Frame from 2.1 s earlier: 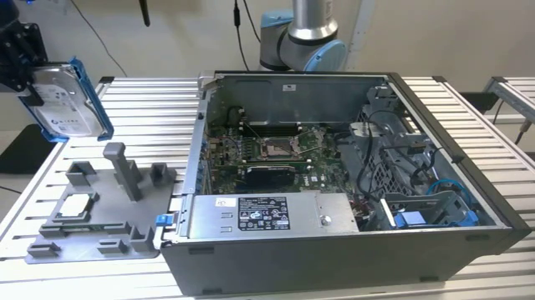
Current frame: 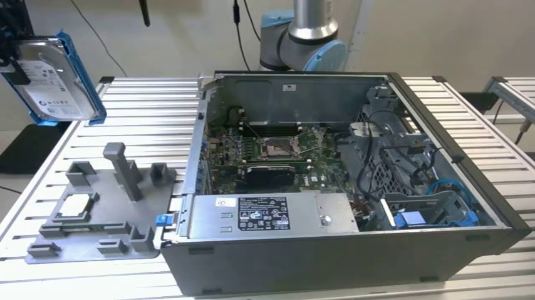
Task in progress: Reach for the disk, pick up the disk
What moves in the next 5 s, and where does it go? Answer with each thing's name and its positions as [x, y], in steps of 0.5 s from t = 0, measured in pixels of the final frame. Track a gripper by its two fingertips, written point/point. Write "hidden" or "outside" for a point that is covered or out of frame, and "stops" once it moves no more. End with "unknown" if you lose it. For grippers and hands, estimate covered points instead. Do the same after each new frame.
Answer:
hard disk in blue caddy: [51, 81] [47, 74] [45, 69] [42, 64] [36, 56] [32, 48] [28, 40] [23, 34] [23, 34] [25, 33] [28, 33]
gripper: [35, 86]/[35, 86] [32, 81]/[32, 81] [28, 74]/[28, 74] [25, 67]/[25, 67] [18, 57]/[18, 57] [12, 48]/[12, 48] [9, 41]/[9, 41] [6, 36]/[6, 36] [5, 35]/[5, 35] [5, 35]/[5, 35] [11, 35]/[11, 35]

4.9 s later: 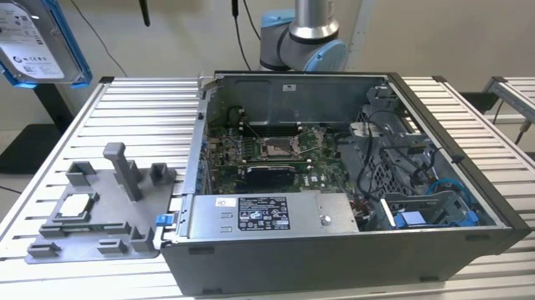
hard disk in blue caddy: [27, 33] [34, 33] [41, 33] [48, 33] [55, 33] [64, 33] [72, 33] [80, 33] [88, 33] [95, 33] [103, 33]
gripper: [9, 35]/[9, 35] [18, 35]/[18, 35] [27, 35]/[27, 35] [36, 35]/[36, 35] [45, 35]/[45, 35] [55, 35]/[55, 35] [64, 35]/[64, 35] [74, 35]/[74, 35] [83, 35]/[83, 35] [92, 35]/[92, 35] [100, 35]/[100, 35]

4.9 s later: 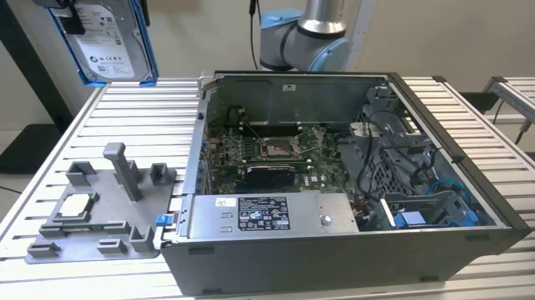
hard disk in blue caddy: [101, 33] [109, 33] [116, 33] [125, 33] [134, 33] [143, 33] [153, 33] [163, 33] [173, 33] [182, 33] [191, 33]
gripper: [99, 35]/[99, 35] [107, 35]/[107, 35] [117, 35]/[117, 35] [127, 35]/[127, 35] [138, 35]/[138, 35] [148, 35]/[148, 35] [160, 35]/[160, 35] [171, 36]/[171, 36] [182, 36]/[182, 36] [191, 36]/[191, 36] [201, 36]/[201, 36]

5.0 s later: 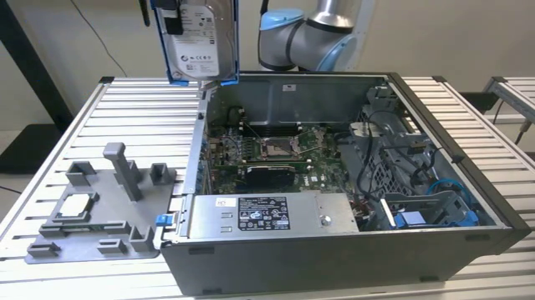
hard disk in blue caddy: [191, 33] [201, 33] [211, 33] [225, 33] [238, 33] [251, 33] [263, 33] [276, 33] [288, 33] [298, 33] [308, 33]
gripper: [201, 36]/[201, 36] [211, 36]/[211, 36] [222, 36]/[222, 36] [234, 36]/[234, 36] [247, 36]/[247, 36] [259, 36]/[259, 36] [271, 36]/[271, 36] [282, 36]/[282, 36] [293, 36]/[293, 36] [303, 36]/[303, 36] [313, 36]/[313, 36]

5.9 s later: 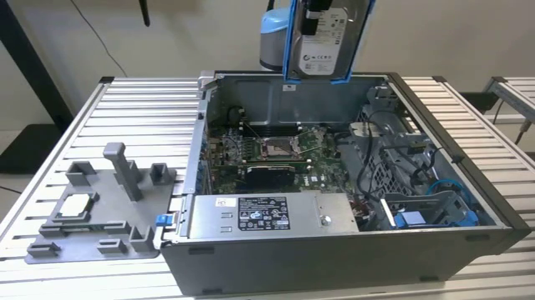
hard disk in blue caddy: [327, 33] [336, 33] [345, 33] [355, 33] [364, 33] [371, 33] [379, 33] [387, 33] [394, 33] stops
gripper: [330, 36]/[330, 36] [339, 36]/[339, 36] [348, 36]/[348, 36] [358, 36]/[358, 36] [366, 36]/[366, 36] [375, 37]/[375, 37] [383, 37]/[383, 37] [389, 37]/[389, 37] [394, 37]/[394, 37] stops

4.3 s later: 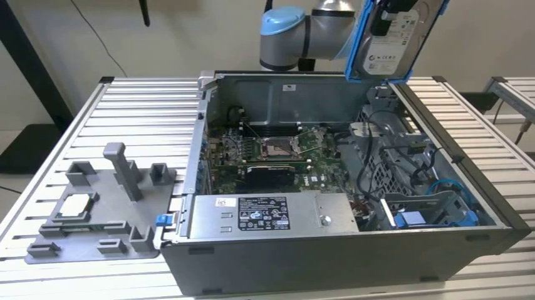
hard disk in blue caddy: [396, 33] [396, 33] [396, 33] [396, 33] [399, 35] [401, 37] [404, 39] [407, 40] [409, 43] [412, 45] [414, 48]
gripper: [396, 37]/[396, 37] [397, 37]/[397, 37] [397, 37]/[397, 37] [397, 37]/[397, 37] [398, 38]/[398, 38] [400, 40]/[400, 40] [403, 44]/[403, 44] [406, 47]/[406, 47] [409, 50]/[409, 50] [412, 53]/[412, 53] [414, 55]/[414, 55]

